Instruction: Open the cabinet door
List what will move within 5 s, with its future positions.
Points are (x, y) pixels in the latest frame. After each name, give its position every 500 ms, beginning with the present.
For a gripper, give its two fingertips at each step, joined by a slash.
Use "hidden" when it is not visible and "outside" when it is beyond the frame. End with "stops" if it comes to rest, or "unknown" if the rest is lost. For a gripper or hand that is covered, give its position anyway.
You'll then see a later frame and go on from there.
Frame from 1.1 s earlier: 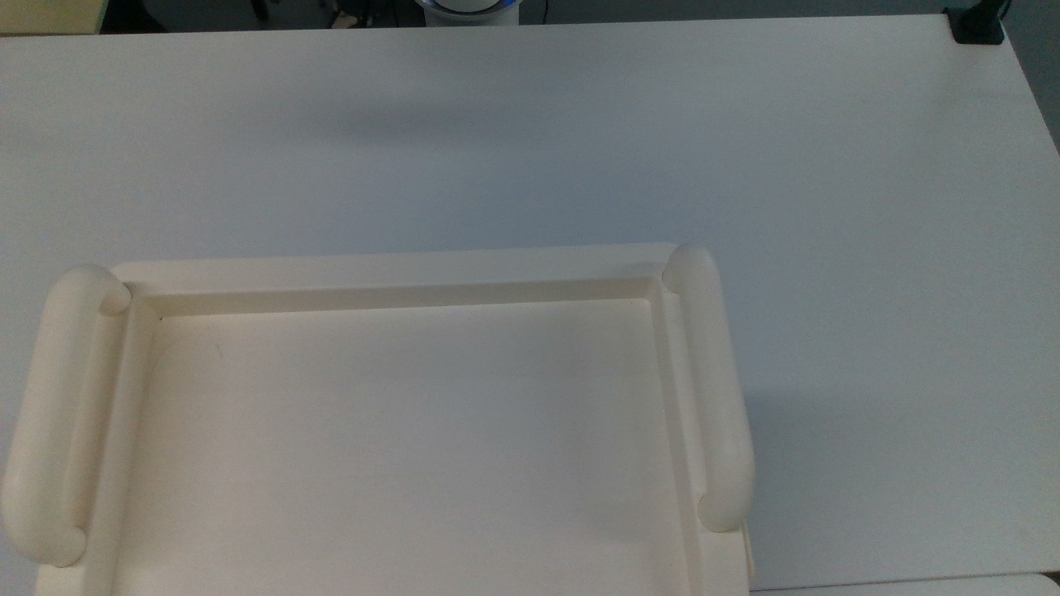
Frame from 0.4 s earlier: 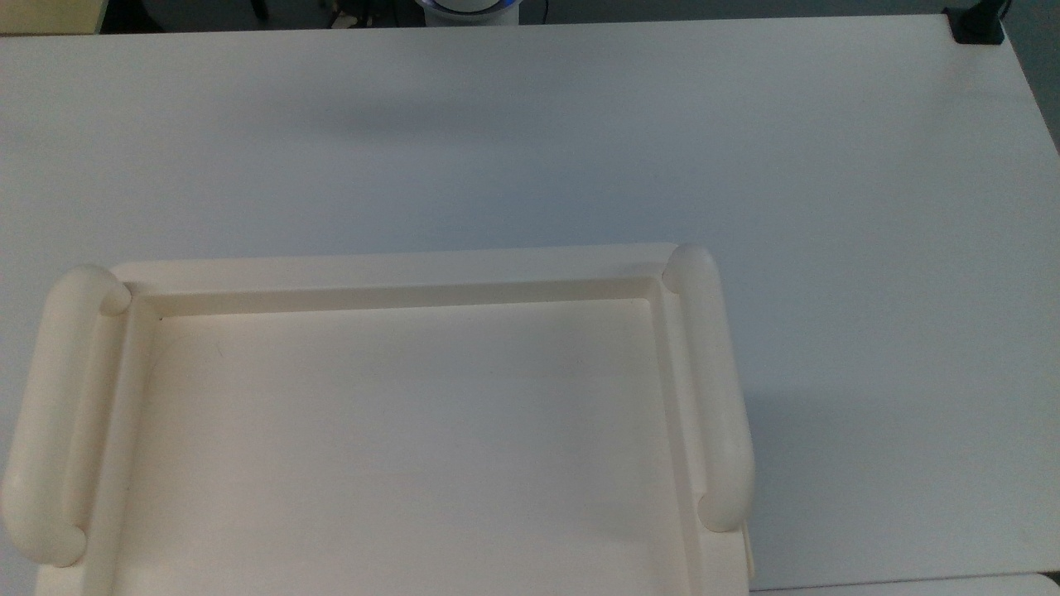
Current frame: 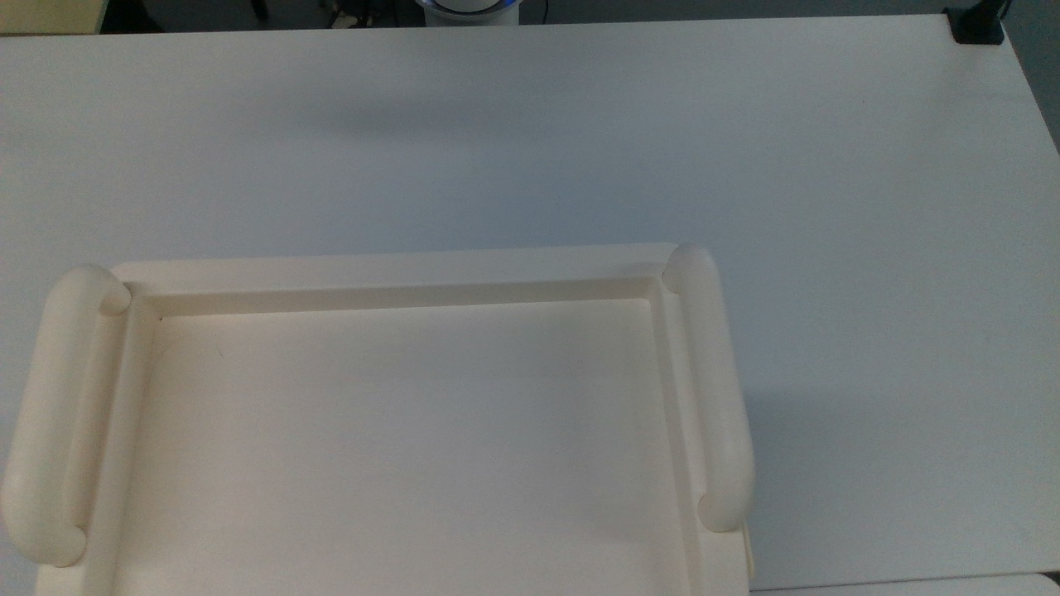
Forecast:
gripper: outside outside (229, 5)/(322, 11) (258, 28)/(353, 28) (299, 120)/(406, 109) (420, 191)/(533, 180) (488, 280)/(600, 280) (521, 311)/(605, 317) (557, 329)/(592, 333) (569, 329)/(586, 331) (547, 248)/(563, 249)

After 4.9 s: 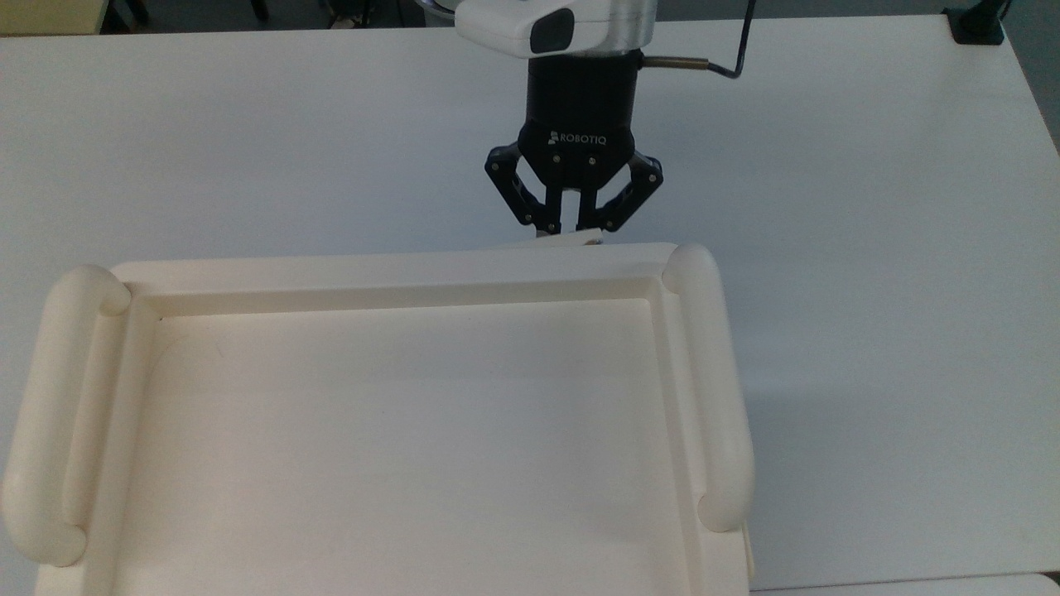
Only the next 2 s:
cream cabinet door: (424, 301) (381, 228) (344, 201) (335, 197) (333, 195)
gripper: (557, 272)/(573, 274) (432, 155)/(483, 159) (328, 100)/(421, 106) (261, 57)/(354, 65) (232, 13)/(326, 22)

